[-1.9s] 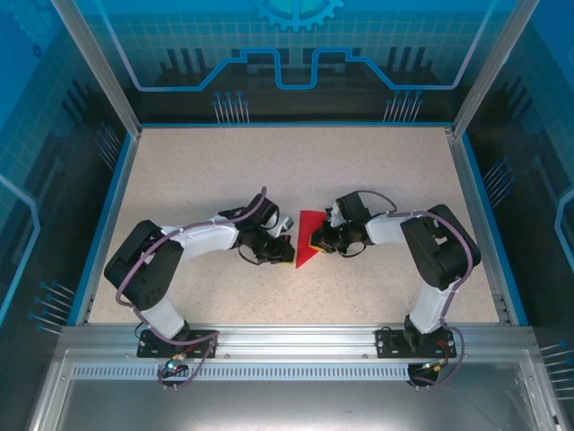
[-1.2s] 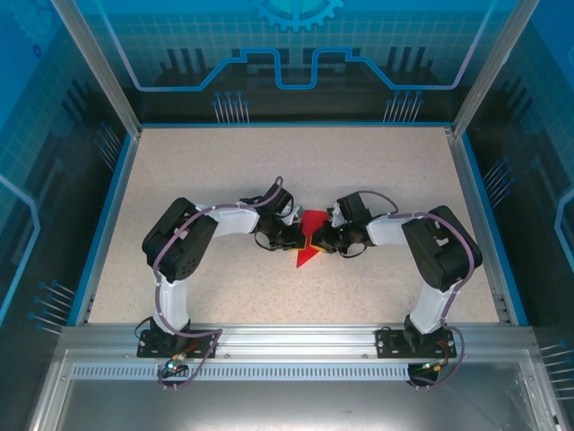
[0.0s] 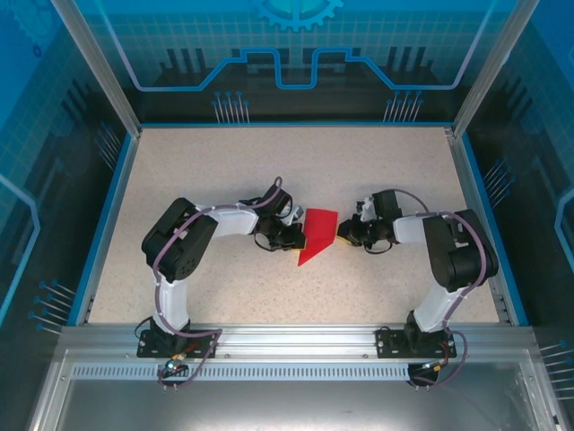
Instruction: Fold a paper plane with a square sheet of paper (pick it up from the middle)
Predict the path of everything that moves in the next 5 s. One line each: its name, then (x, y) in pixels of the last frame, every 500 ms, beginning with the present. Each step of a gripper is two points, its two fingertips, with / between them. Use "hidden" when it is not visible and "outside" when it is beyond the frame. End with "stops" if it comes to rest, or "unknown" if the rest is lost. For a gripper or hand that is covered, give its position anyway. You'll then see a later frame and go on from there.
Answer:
robot's left gripper: (303, 249)/(303, 249) (303, 249)/(303, 249) (303, 247)/(303, 247) (303, 244)/(304, 244) (302, 242)/(310, 243) (299, 258)/(312, 263) (303, 253)/(315, 259) (301, 251)/(311, 256) (304, 254)/(308, 256) stops
robot's right gripper: (336, 235)/(338, 236) (332, 234)/(339, 239) (327, 235)/(334, 240) (318, 234)/(324, 239) (319, 237)/(322, 239) (321, 239)/(323, 240) (321, 237)/(322, 238) (321, 238)/(322, 239) (321, 236)/(321, 236) (320, 236)/(321, 237) (328, 226)/(335, 231)

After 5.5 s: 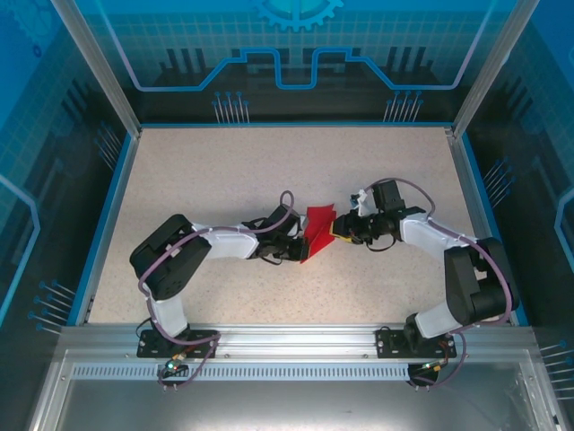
robot's left gripper: (306, 254)/(306, 254) (305, 255)/(305, 255) (304, 254)/(304, 254) (303, 253)/(303, 253) (303, 253)/(303, 253) (303, 252)/(303, 252) (303, 252)/(303, 252) (300, 252)/(301, 251) (299, 253)/(299, 253) (290, 258)/(292, 257) (306, 241)/(308, 241)
robot's right gripper: (330, 232)/(335, 235) (316, 234)/(318, 235) (309, 231)/(311, 232) (311, 224)/(313, 225) (310, 230)/(312, 231) stops

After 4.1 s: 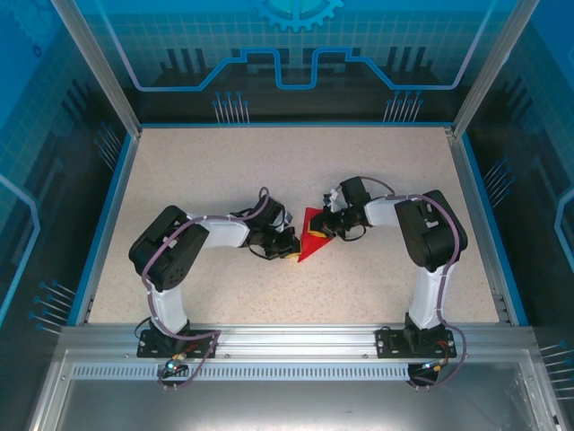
robot's left gripper: (299, 254)/(299, 254) (289, 255)/(291, 255) (308, 244)/(310, 244) (304, 253)/(304, 253) (297, 257)/(298, 256) (306, 251)/(308, 250) (302, 255)/(303, 255) (301, 257)/(302, 257) (299, 261)/(300, 261) (289, 273)/(290, 273) (309, 246)/(310, 246)

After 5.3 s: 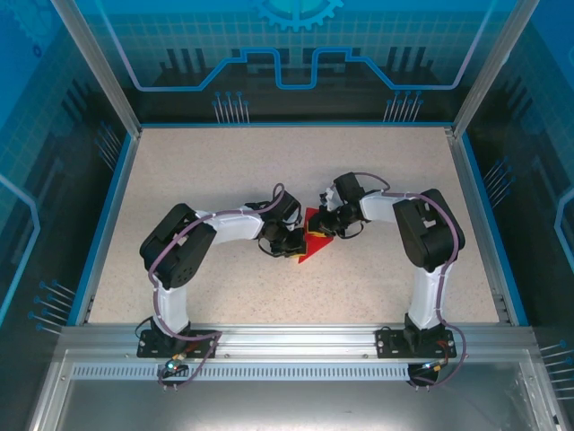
robot's right gripper: (308, 232)/(311, 233) (314, 222)/(316, 223) (308, 234)/(309, 235) (311, 226)/(314, 227) (316, 217)/(318, 218) (317, 211)/(320, 213) (321, 204)/(324, 206) (327, 196)/(330, 199) (317, 214)/(318, 214) (308, 232)/(309, 233) (307, 233)/(309, 233)

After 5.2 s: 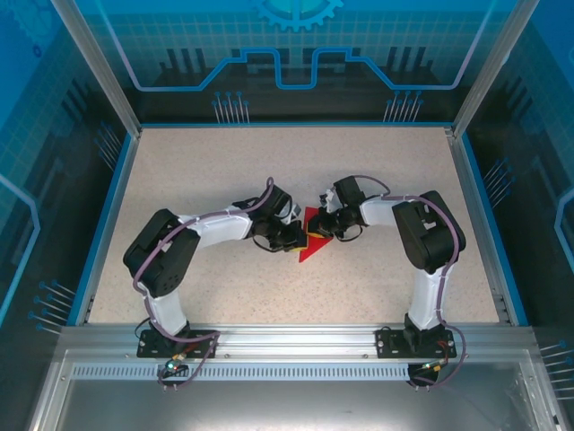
robot's left gripper: (305, 248)/(306, 248) (304, 258)/(305, 258) (294, 268)/(295, 268) (309, 243)/(309, 243) (303, 254)/(303, 254) (303, 254)/(303, 254) (303, 255)/(303, 255) (303, 254)/(304, 254) (304, 254)/(304, 254) (301, 271)/(303, 270) (303, 233)/(306, 232)
robot's right gripper: (307, 233)/(309, 233) (306, 232)/(307, 233) (305, 232)/(307, 233) (305, 232)/(308, 233) (312, 229)/(314, 230) (306, 236)/(306, 236) (310, 235)/(310, 235) (322, 216)/(323, 216) (331, 204)/(333, 205) (332, 215)/(340, 220) (324, 237)/(334, 243)

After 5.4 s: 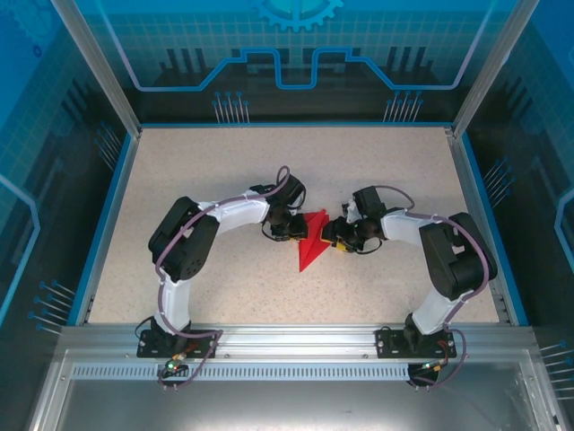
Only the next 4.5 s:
red folded paper: (313, 236) (313, 236) (312, 236) (312, 236) (312, 234) (317, 231) (346, 236) (339, 244) (324, 250) (324, 250)
robot's left gripper: (298, 239)/(303, 238) (297, 239)/(302, 239) (297, 239)/(301, 239) (297, 239)/(300, 239) (296, 239)/(300, 239) (286, 235)/(292, 234) (253, 235)/(262, 231) (246, 237)/(256, 233) (239, 237)/(252, 232) (273, 255)/(285, 251)
robot's right gripper: (322, 239)/(332, 245) (320, 236)/(330, 244) (319, 234)/(329, 243) (309, 233)/(318, 241) (309, 234)/(313, 236) (314, 228)/(314, 228) (347, 237)/(349, 236) (328, 247)/(333, 244) (299, 249)/(321, 241) (333, 256)/(336, 257)

